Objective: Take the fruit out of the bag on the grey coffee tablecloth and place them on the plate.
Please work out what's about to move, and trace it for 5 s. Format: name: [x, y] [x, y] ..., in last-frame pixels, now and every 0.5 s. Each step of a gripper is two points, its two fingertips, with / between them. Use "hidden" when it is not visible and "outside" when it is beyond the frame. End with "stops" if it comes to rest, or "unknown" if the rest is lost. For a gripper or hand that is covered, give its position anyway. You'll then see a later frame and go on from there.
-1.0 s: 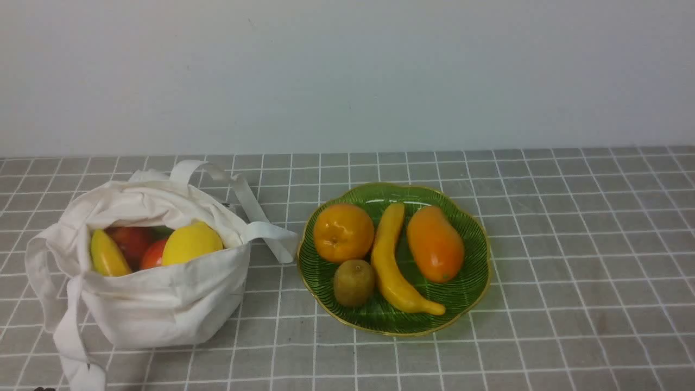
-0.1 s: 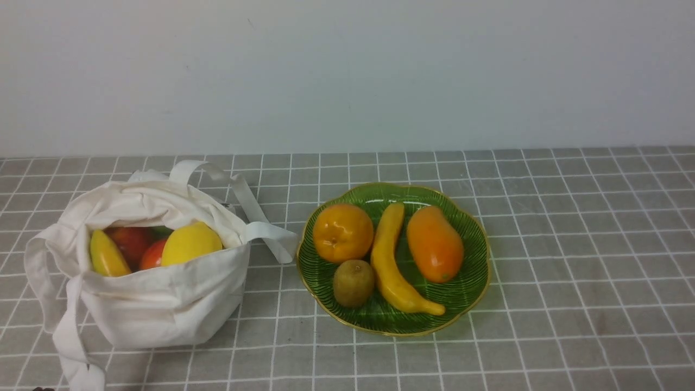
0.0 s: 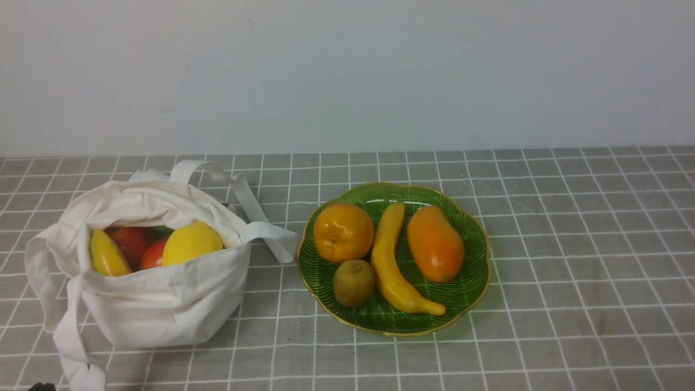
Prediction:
yellow lemon: [192, 250] [192, 250] [192, 250] [192, 250] [192, 251] [192, 258] [174, 255] [199, 220] [329, 211] [409, 246] [416, 263]
robot's left gripper: outside [25, 345]/[25, 345] outside [134, 216]/[139, 217] [157, 213]/[205, 223] [174, 235]/[220, 242] [178, 249]/[218, 249] [127, 174]/[174, 180] [364, 156]/[406, 169] [395, 230]/[433, 233] [375, 213]/[425, 218]

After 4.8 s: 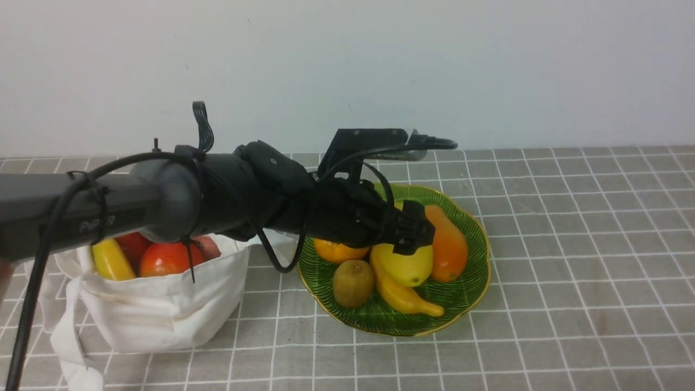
yellow lemon: [404, 254] [433, 277] [439, 281] stops
robot's left gripper: [385, 228]/[434, 235] [336, 96]/[355, 97] [158, 45]/[158, 45] outside outside outside outside outside stops

